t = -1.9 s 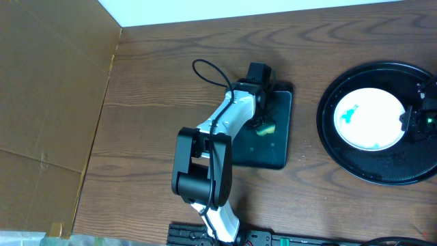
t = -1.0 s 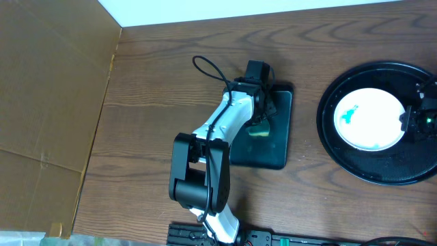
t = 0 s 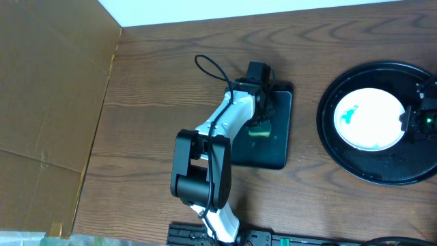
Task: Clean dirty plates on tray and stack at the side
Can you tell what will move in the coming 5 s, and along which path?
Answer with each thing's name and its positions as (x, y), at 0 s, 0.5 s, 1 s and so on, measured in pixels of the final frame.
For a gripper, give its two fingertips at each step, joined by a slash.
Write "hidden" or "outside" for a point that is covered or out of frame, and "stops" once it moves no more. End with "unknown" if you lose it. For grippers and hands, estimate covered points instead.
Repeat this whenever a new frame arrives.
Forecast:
green and yellow sponge: (259, 122) (259, 122) (259, 122) (259, 124) (261, 120) (264, 116) (268, 113) (263, 110) (254, 94) (272, 97) (326, 106)
left gripper: (251, 121)/(268, 119) (251, 123)/(269, 121) (250, 122)/(270, 121) (250, 124)/(269, 123) (254, 119)/(270, 119) (257, 114)/(270, 114) (262, 111)/(274, 112) (259, 107)/(271, 109) (249, 93)/(262, 94) (265, 94)/(277, 97) (320, 101)/(331, 107)

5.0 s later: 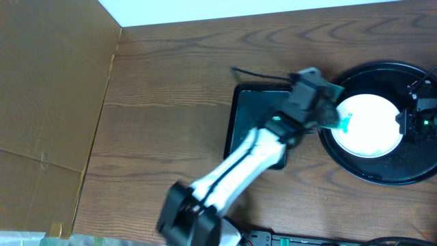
green and yellow sponge: (326, 106) (342, 115) (355, 119) (354, 108) (361, 112) (362, 118) (360, 103) (361, 104) (352, 102) (346, 92) (352, 112)
left gripper: (320, 101)/(331, 107) (337, 110)/(347, 116) (350, 115)/(359, 122) (349, 105)/(359, 112) (356, 110)/(365, 116) (357, 114)/(366, 121) (355, 102)/(364, 108) (356, 103)/(365, 109) (348, 100)/(357, 106) (343, 91)/(353, 97) (347, 108)/(357, 115)

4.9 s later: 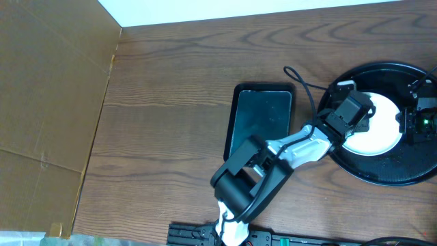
green and yellow sponge: (352, 111) (352, 113) (351, 117) (353, 124) (343, 112) (307, 106) (254, 115) (244, 125) (246, 107) (290, 107) (334, 109)
white plate: (367, 124) (366, 123) (366, 123) (366, 124) (365, 123) (367, 117) (377, 105) (386, 96) (382, 112) (372, 119) (371, 117)
left gripper: (347, 108)/(357, 114) (347, 109)/(356, 116) (346, 112)/(356, 118) (349, 119)/(358, 126) (338, 107)/(348, 114) (302, 103)/(312, 109) (249, 112)/(260, 115) (240, 122)/(251, 124) (238, 106)/(251, 106) (283, 103)/(293, 107) (326, 106)/(336, 112)
right gripper: (396, 118)/(399, 122) (395, 118)/(399, 122) (395, 118)/(399, 122) (395, 118)/(399, 122) (394, 117)/(398, 122) (398, 114)/(401, 119) (399, 108)/(403, 112) (384, 107)/(391, 108) (406, 111)/(409, 115) (399, 107)/(402, 113) (397, 106)/(400, 111)

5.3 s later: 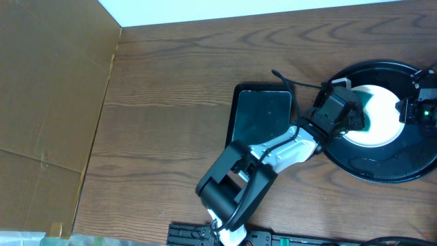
green and yellow sponge: (357, 111) (353, 112) (360, 117) (364, 119) (352, 104) (340, 88) (266, 105) (254, 119) (257, 127) stops
white plate: (370, 115) (370, 115) (368, 115) (367, 115) (368, 114) (369, 114) (378, 98) (386, 82) (395, 83) (401, 80) (406, 76)
left gripper: (350, 107)/(359, 114) (348, 109)/(358, 116) (354, 113)/(364, 120) (358, 115)/(367, 123) (347, 102)/(356, 109) (336, 89)/(346, 95) (261, 103)/(271, 108) (249, 117)/(260, 120) (251, 124)/(263, 126) stops
right gripper: (395, 105)/(399, 111) (395, 105)/(399, 111) (395, 105)/(399, 111) (394, 105)/(398, 111) (395, 107)/(399, 112) (397, 109)/(400, 113) (394, 100)/(399, 104) (388, 83)/(394, 80) (403, 67)/(407, 65) (407, 61)/(411, 60) (409, 56)/(413, 56)

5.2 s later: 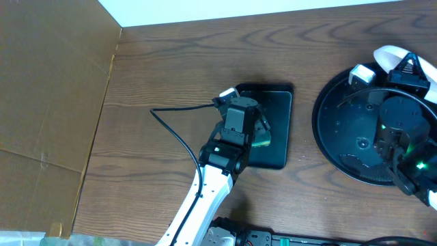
white plate: (408, 74) (403, 82) (398, 97) (403, 104) (436, 74) hidden hidden hidden hidden hidden hidden
right gripper: (410, 54)/(414, 55) (403, 62)/(407, 62) (397, 78)/(401, 79) (392, 95)/(396, 98) outside outside outside outside outside (431, 142)/(436, 136) (425, 140)/(436, 135)

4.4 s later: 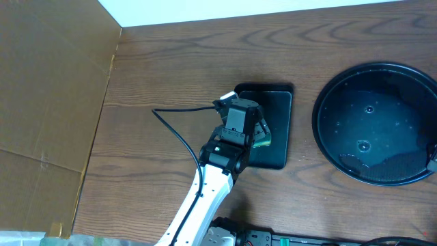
left gripper: (251, 126)/(263, 127) (251, 126)/(263, 127) (251, 126)/(263, 127) (251, 126)/(263, 127) (251, 126)/(263, 127) (251, 126)/(263, 127) (245, 127)/(264, 129) (238, 128)/(265, 132) (228, 131)/(261, 138) (218, 137)/(254, 145) (216, 138)/(251, 146)
right gripper: (432, 143)/(436, 137) (426, 140)/(436, 135) (421, 138)/(436, 133) (421, 141)/(436, 137) (427, 140)/(436, 138) stops

